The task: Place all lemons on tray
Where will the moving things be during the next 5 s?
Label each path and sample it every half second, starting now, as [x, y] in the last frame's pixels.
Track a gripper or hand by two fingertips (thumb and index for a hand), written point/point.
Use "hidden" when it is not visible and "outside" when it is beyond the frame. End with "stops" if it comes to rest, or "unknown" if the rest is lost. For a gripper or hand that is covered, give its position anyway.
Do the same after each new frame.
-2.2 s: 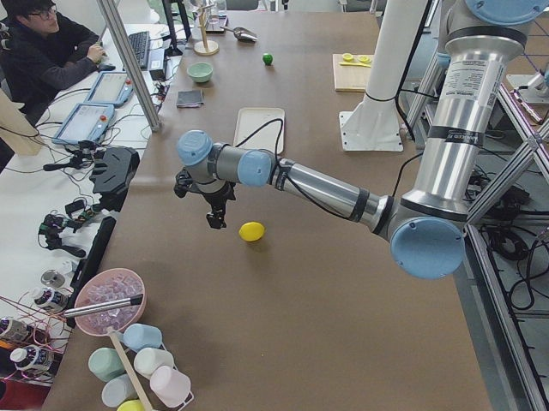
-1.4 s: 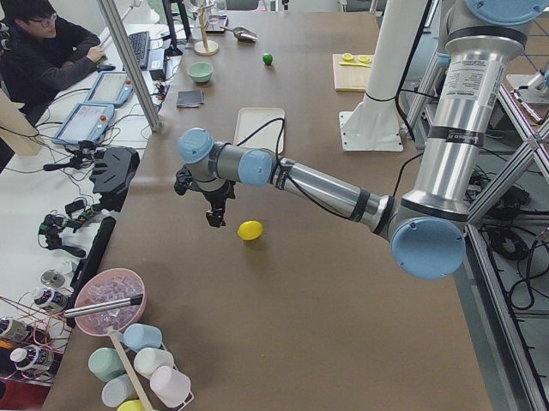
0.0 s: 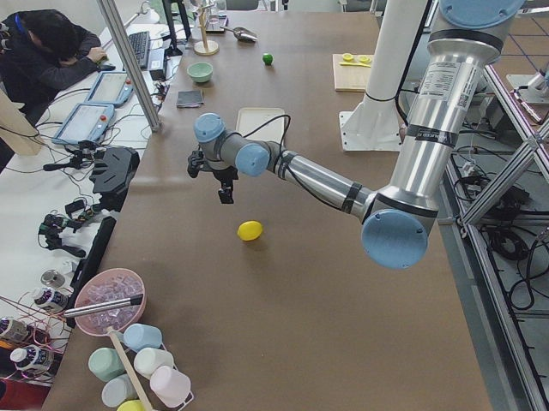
yellow lemon: [250, 230] [250, 230] [250, 230] [250, 230] [250, 230] [251, 229] [251, 227] [251, 218] [251, 209] [258, 182] [270, 143]
hand on the right: [72, 58]/[76, 62] [72, 58]/[76, 62] [72, 58]/[76, 62] [72, 58]/[77, 61] [72, 57]/[77, 61] [72, 57]/[77, 61] [72, 58]/[76, 62] [72, 58]/[77, 61] [72, 58]/[77, 61] [71, 57]/[71, 62] [69, 57]/[60, 63]
robot's left gripper: [231, 203]/[236, 181] [239, 204]/[242, 184] [245, 222]/[247, 202] [247, 234]/[247, 214] [247, 243]/[247, 223] [250, 233]/[247, 213] [251, 235]/[248, 215] [255, 237]/[253, 218] [256, 226]/[254, 211] [256, 189]/[253, 175] [274, 150]/[270, 138]

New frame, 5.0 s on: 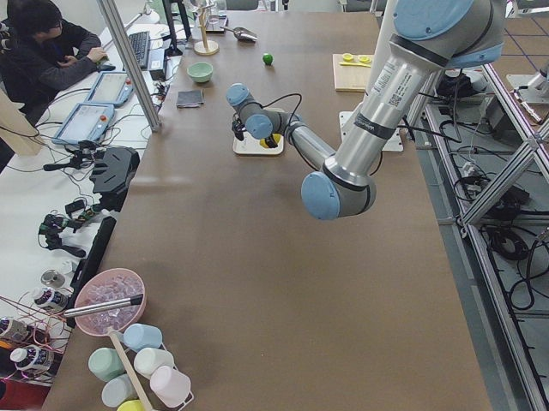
hand on the right: [69, 57]/[59, 63] [69, 58]/[59, 64] [69, 58]/[59, 64] [69, 58]/[58, 64] [69, 57]/[57, 64] [69, 57]/[57, 64] [69, 57]/[57, 65] [69, 57]/[57, 65] [69, 57]/[57, 65] [74, 58]/[68, 64] [81, 58]/[80, 63]
robot's left gripper: [274, 149]/[270, 137] [277, 141]/[273, 129] [278, 141]/[272, 126] [263, 144]/[256, 129] [232, 165]/[226, 147] [211, 197]/[213, 175] [205, 223]/[212, 200] stops
robot's right gripper: [285, 10]/[283, 5] [285, 10]/[283, 5] [284, 10]/[283, 5] [284, 10]/[282, 6] [282, 10]/[281, 6] [283, 17]/[283, 11] [281, 29]/[283, 22] [278, 44]/[281, 35] [268, 57]/[272, 49] [264, 60]/[269, 51] [264, 61]/[270, 52]

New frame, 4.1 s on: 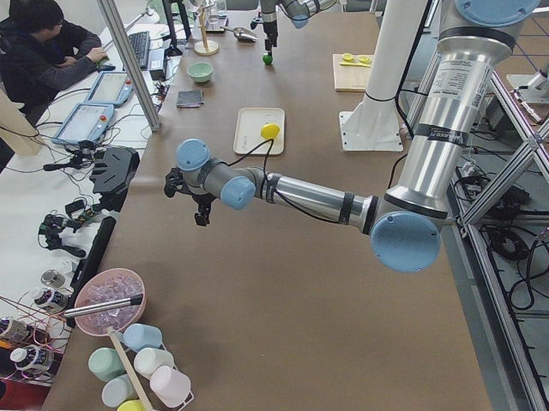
green lime: [268, 59] [268, 59] [268, 59] [267, 60] [264, 63] [269, 84] [272, 101] [272, 113] [271, 122] [270, 121] [269, 118]
hand on the left: [99, 50]/[107, 57] [97, 50]/[105, 56] [95, 50]/[102, 56] [93, 50]/[100, 56] [89, 50]/[96, 58] stops
hand on the right: [69, 57]/[57, 65] [75, 58]/[69, 64] [82, 58]/[81, 63] [86, 58]/[89, 63] [81, 58]/[84, 63] stops
robot's right gripper: [267, 58]/[272, 50] [264, 60]/[270, 51] [264, 61]/[270, 53] [266, 63]/[269, 57] [262, 67]/[265, 62] [268, 88]/[269, 82] [274, 105]/[273, 99] [271, 110]/[269, 101] [265, 103]/[263, 94] [262, 74]/[259, 64] [263, 43]/[259, 34]

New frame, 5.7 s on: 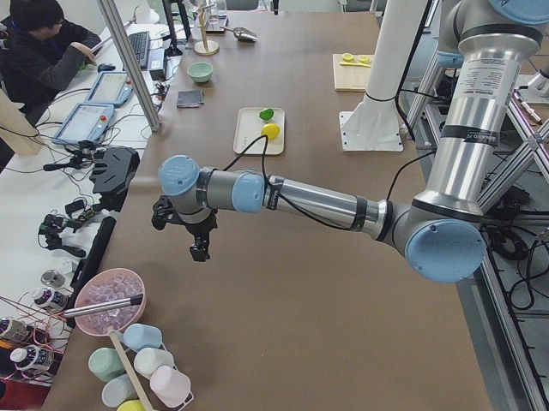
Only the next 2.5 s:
robot's left gripper: [208, 259]/[215, 231] [221, 274]/[225, 244] [222, 280]/[226, 250] [220, 276]/[223, 247] [220, 274]/[224, 245] [222, 268]/[226, 239]

